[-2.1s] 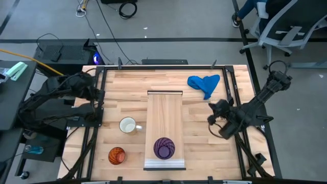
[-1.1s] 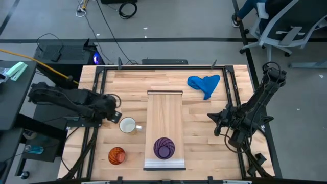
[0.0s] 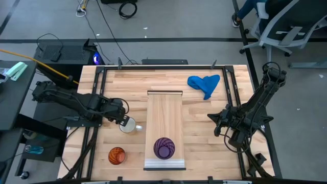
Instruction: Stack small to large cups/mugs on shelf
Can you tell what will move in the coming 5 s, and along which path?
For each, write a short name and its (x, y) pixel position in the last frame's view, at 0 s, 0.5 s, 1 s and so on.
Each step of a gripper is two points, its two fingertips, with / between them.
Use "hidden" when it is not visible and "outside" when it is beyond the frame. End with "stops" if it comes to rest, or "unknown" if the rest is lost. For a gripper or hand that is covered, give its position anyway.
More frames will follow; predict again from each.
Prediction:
white and yellow mug: (130, 126) (130, 126) (130, 125) (130, 125) (130, 125) (130, 124) (130, 122) (132, 111) (139, 101) (155, 108) (162, 115)
robot's left gripper: (119, 118)/(123, 120) (120, 120)/(125, 122) (122, 121)/(123, 121) (122, 121)/(123, 121) (122, 120)/(124, 121) (122, 120)/(123, 121) (125, 118)/(126, 118) (120, 106)/(121, 106) (131, 93)/(131, 94) (149, 101)/(149, 101) (156, 108)/(157, 109)

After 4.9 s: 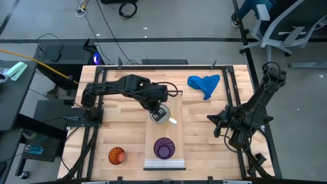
white and yellow mug: (162, 115) (164, 116) (165, 118) (166, 122) (167, 123) stops
robot's left gripper: (156, 107)/(156, 108) (157, 111)/(157, 111) (157, 112)/(157, 113) (156, 117)/(157, 118) (158, 118)/(159, 118) (157, 117)/(159, 118) (159, 117)/(162, 118) (158, 113)/(161, 115) (149, 99)/(152, 101) (136, 94)/(137, 95) (118, 96)/(119, 97)
robot's right gripper: (207, 117)/(207, 116) (207, 117)/(207, 117) (207, 118)/(208, 118) (208, 119)/(208, 118) (208, 120)/(208, 119) (208, 120)/(208, 119) (208, 120)/(208, 119) (208, 120)/(208, 120) (208, 121)/(208, 121) (206, 123)/(207, 122) (203, 123)/(203, 123)

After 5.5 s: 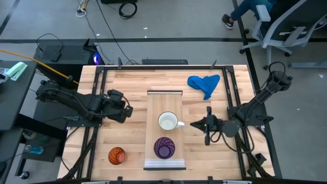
robot's left gripper: (125, 102)/(126, 102) (126, 102)/(126, 102) (126, 102)/(126, 102) (125, 102)/(126, 102) (126, 102)/(126, 102) (125, 111)/(125, 111) (112, 125)/(112, 126) (104, 143)/(104, 143) (114, 151)/(114, 151) (113, 153)/(113, 153) (108, 157)/(109, 158)
robot's right gripper: (190, 125)/(190, 125) (184, 128)/(184, 128) (183, 126)/(183, 126) (184, 123)/(184, 123) (184, 124)/(184, 124) (190, 121)/(190, 121) (201, 112)/(201, 112) (205, 115)/(205, 115) stops

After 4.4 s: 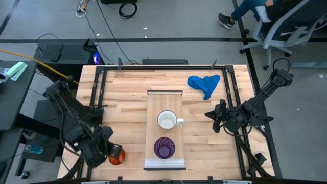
robot's left gripper: (114, 152)/(114, 152) (111, 155)/(112, 155) (108, 153)/(108, 153) (106, 151)/(109, 152) (108, 154)/(112, 155) (118, 158)/(122, 161) (121, 159)/(124, 162) (120, 160)/(124, 162) (118, 162)/(122, 164) (107, 154)/(112, 156) (105, 154)/(108, 155)

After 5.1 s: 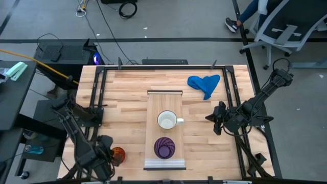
orange patterned cup: (118, 156) (118, 156) (119, 156) (119, 156) (119, 156) (120, 156) (123, 153) (130, 130) (138, 101) (148, 89) (154, 96)
robot's left gripper: (106, 153)/(109, 154) (110, 153)/(113, 154) (109, 153)/(112, 154) (111, 153)/(114, 154) (111, 153)/(114, 154) (113, 154)/(114, 154) (117, 155)/(117, 155) (117, 128)/(118, 129) (128, 98)/(128, 98) (140, 86)/(140, 86) (146, 89)/(146, 89)
robot's right gripper: (206, 118)/(206, 118) (206, 118)/(206, 118) (206, 118)/(206, 118) (206, 118)/(206, 118) (206, 118)/(206, 118) (206, 118)/(206, 118) (206, 118)/(206, 118) (207, 120)/(207, 120) (206, 120)/(207, 119) (203, 113)/(203, 113) (201, 104)/(201, 104)

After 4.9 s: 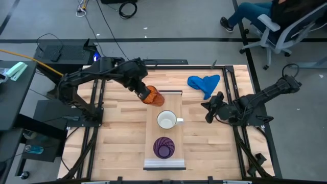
orange patterned cup: (153, 96) (156, 96) (159, 97) (158, 99) stops
robot's left gripper: (146, 90)/(146, 90) (150, 90)/(150, 91) (154, 93)/(155, 93) (151, 95)/(151, 95) (151, 95)/(151, 95) (152, 94)/(153, 95) (152, 95)/(153, 96) (152, 95)/(154, 96) (153, 93)/(155, 95) (142, 83)/(145, 85) (121, 85)/(125, 88)

